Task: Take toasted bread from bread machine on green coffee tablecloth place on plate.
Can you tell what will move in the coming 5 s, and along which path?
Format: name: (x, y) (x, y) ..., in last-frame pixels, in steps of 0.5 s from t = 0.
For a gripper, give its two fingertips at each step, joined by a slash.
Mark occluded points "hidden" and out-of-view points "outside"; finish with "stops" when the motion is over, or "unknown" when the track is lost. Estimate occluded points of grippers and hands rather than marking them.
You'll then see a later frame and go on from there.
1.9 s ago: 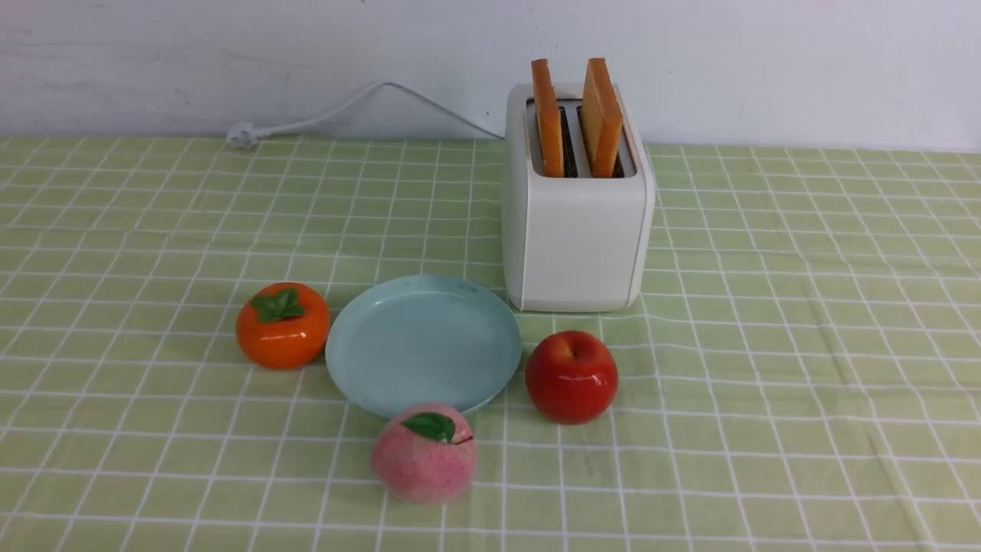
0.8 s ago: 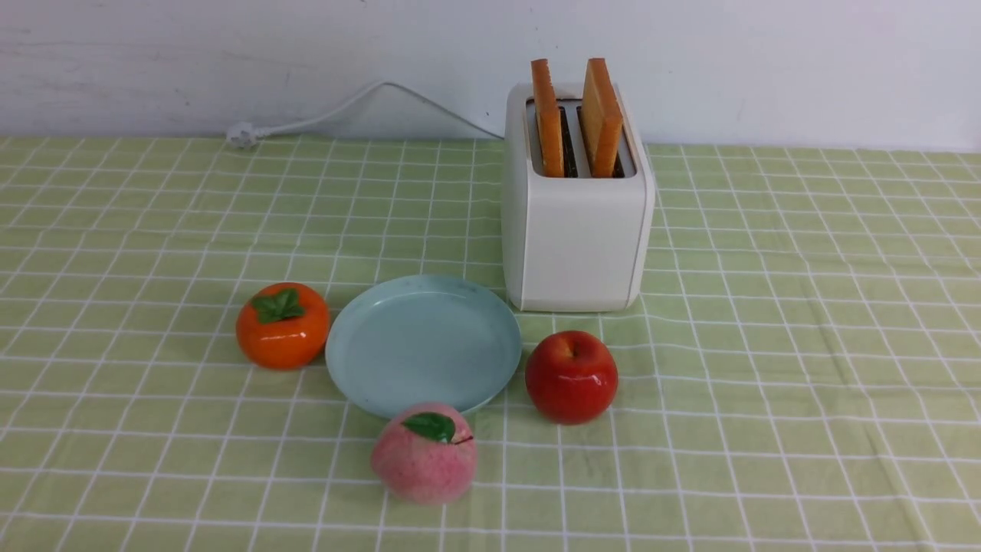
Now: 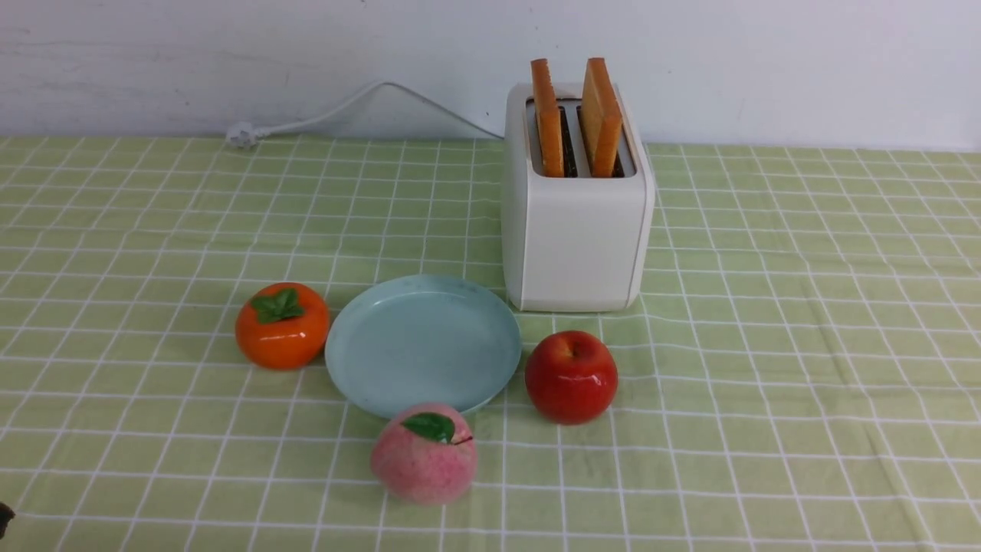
toasted bread slice: (549, 133) (549, 133) (549, 133) (549, 133) (549, 133) (549, 133) (549, 133) (554, 114) (535, 75) (397, 198) (468, 310)
robot's left gripper: outside outside (25, 193)/(30, 192) (450, 177)/(462, 179) (518, 131)/(569, 135) (528, 138)/(577, 142) (543, 117)/(580, 122) (553, 114)/(564, 115) outside (384, 148)/(397, 148) (451, 261)/(462, 259)

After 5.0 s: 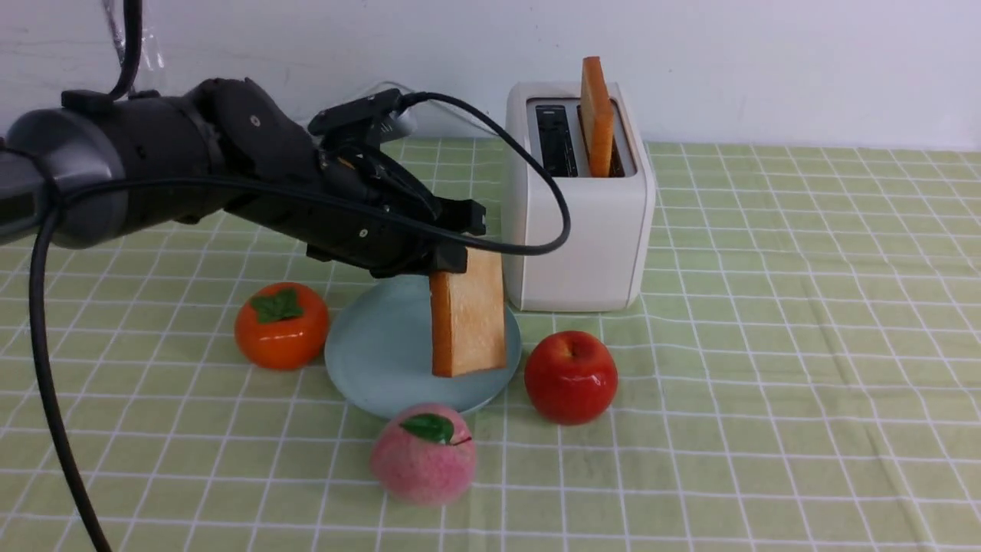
toasted bread slice: (468, 310) (468, 311) (451, 324) (432, 340) (417, 353) stops
toasted bread slice: (598, 132) (598, 132) (598, 132) (598, 132) (598, 132) (598, 132) (606, 131) (607, 70) (563, 71) (454, 203) (393, 296)
robot's left gripper: (451, 261)/(462, 259) (447, 271)/(458, 269) (413, 299)/(452, 294) (299, 266)/(369, 261) (206, 249)/(206, 249) (115, 448)/(115, 448) (103, 426)/(103, 426) stops
robot's right gripper: outside outside outside outside (892, 230)/(900, 228) (624, 124)/(645, 121) (585, 129)/(633, 119) (601, 101)/(614, 99) (546, 46)/(560, 47) (384, 251)/(397, 250) (392, 271)/(433, 264)

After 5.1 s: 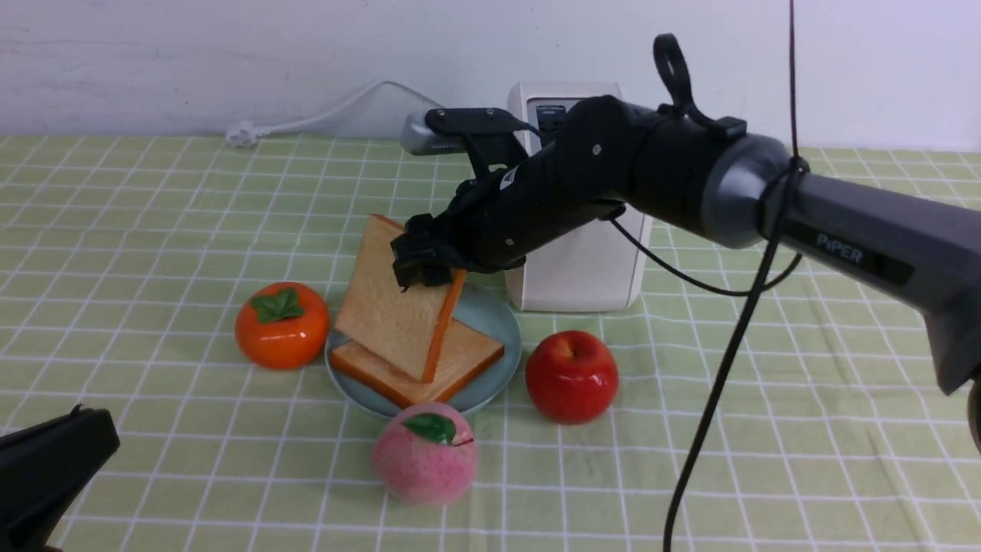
toasted bread slice: (400, 299) (431, 316) stops
robot's left gripper: (104, 427)/(105, 428) (98, 426)/(100, 427) outside outside outside outside outside outside outside outside outside
robot's right gripper: (401, 270)/(450, 261) (549, 150)/(579, 142) (859, 369)/(862, 368) outside outside outside stops

